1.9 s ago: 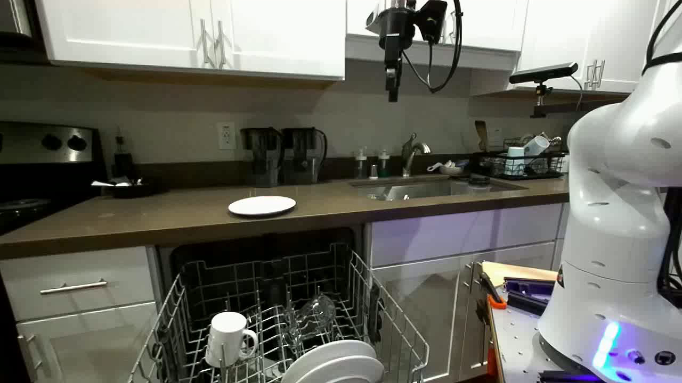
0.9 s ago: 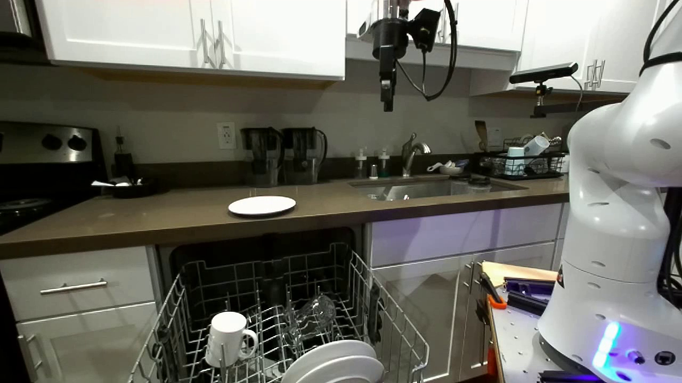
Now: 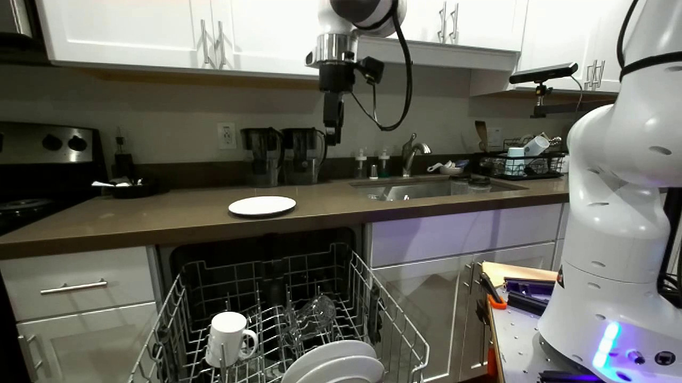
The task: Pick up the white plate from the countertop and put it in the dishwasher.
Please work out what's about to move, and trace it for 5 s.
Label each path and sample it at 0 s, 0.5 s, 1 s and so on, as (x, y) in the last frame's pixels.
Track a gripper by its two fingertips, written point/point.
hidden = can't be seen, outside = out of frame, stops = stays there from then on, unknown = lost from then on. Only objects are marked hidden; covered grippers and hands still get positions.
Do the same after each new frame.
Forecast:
gripper: (336, 144)/(331, 146) (313, 152)/(307, 164) (282, 163)/(274, 181) (269, 163)/(260, 182) (267, 165)/(258, 185) (262, 167)/(252, 190) (265, 179)/(255, 204) (263, 181)/(253, 207) (260, 187)/(250, 214) stops

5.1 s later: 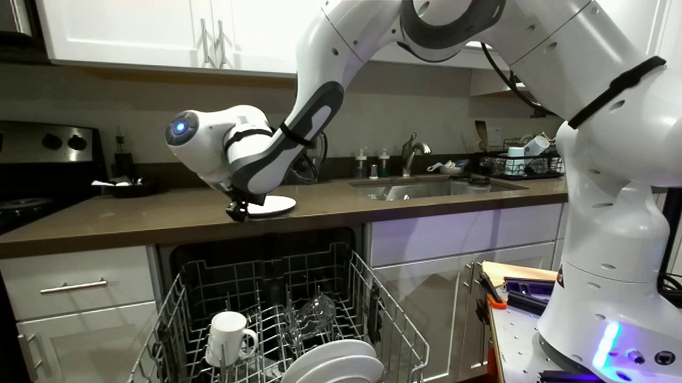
gripper: (258, 188)/(250, 215) (259, 189)/(251, 216) (258, 189)/(251, 215) (258, 194)/(254, 211) (259, 203)/(257, 208) (254, 204)/(254, 206) (254, 205)/(254, 207) (257, 209)/(256, 211) (259, 215)/(259, 217) (261, 210)/(258, 224) (265, 205)/(262, 224)

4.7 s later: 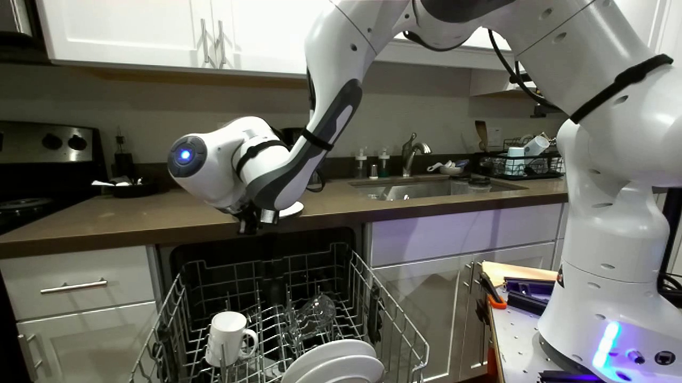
white plate: (269, 209) (269, 209) hidden hidden hidden hidden (279, 189) (295, 191) (307, 194) (327, 222) (342, 249)
gripper: (262, 207)/(258, 226) (267, 206)/(264, 223) (265, 213)/(265, 218) (261, 212)/(261, 216) (264, 206)/(263, 210) (270, 196)/(270, 200) (285, 192)/(285, 197) (314, 202)/(314, 207) (315, 185)/(315, 189) (335, 209)/(336, 212) (351, 232)/(353, 235)

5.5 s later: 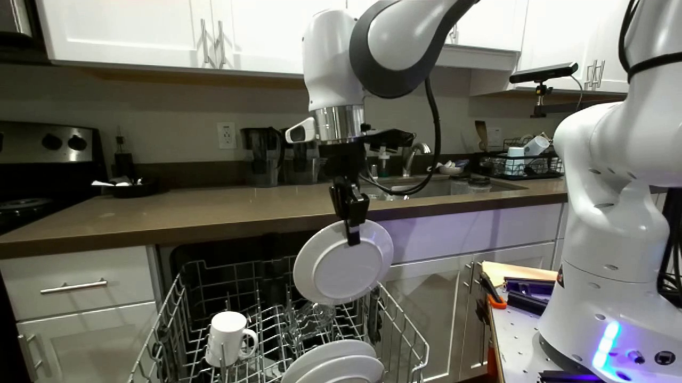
white plate: (343, 262) (344, 273) (344, 285) (342, 291) (340, 298) (338, 304) (337, 314) (333, 318) (332, 325) (332, 332) (332, 336)
gripper: (352, 242)/(354, 244) (350, 249)/(352, 251) (351, 262)/(353, 264) (349, 271)/(352, 273) (342, 274)/(344, 275) (342, 283)/(343, 284) (341, 294)/(342, 296) (335, 297)/(336, 299) (333, 307)/(334, 309) (333, 313)/(334, 315) (333, 317)/(335, 319)

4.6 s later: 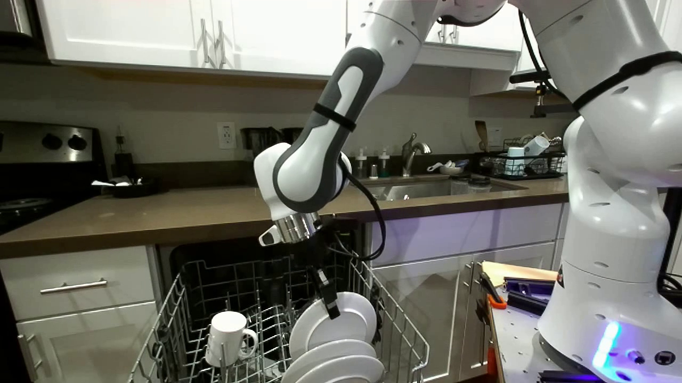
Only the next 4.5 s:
white plate: (332, 333) (332, 337) (330, 340) (329, 343) (328, 346) (328, 346) (328, 347) (326, 356) (325, 363) (325, 363)
gripper: (334, 314)/(335, 316) (333, 317)/(334, 320) (331, 321)/(332, 324) (331, 322)/(332, 324) (330, 327)/(331, 330) (330, 326)/(331, 330) (329, 327)/(331, 331) (329, 327)/(331, 331) (325, 319)/(329, 328) (317, 293)/(325, 314)

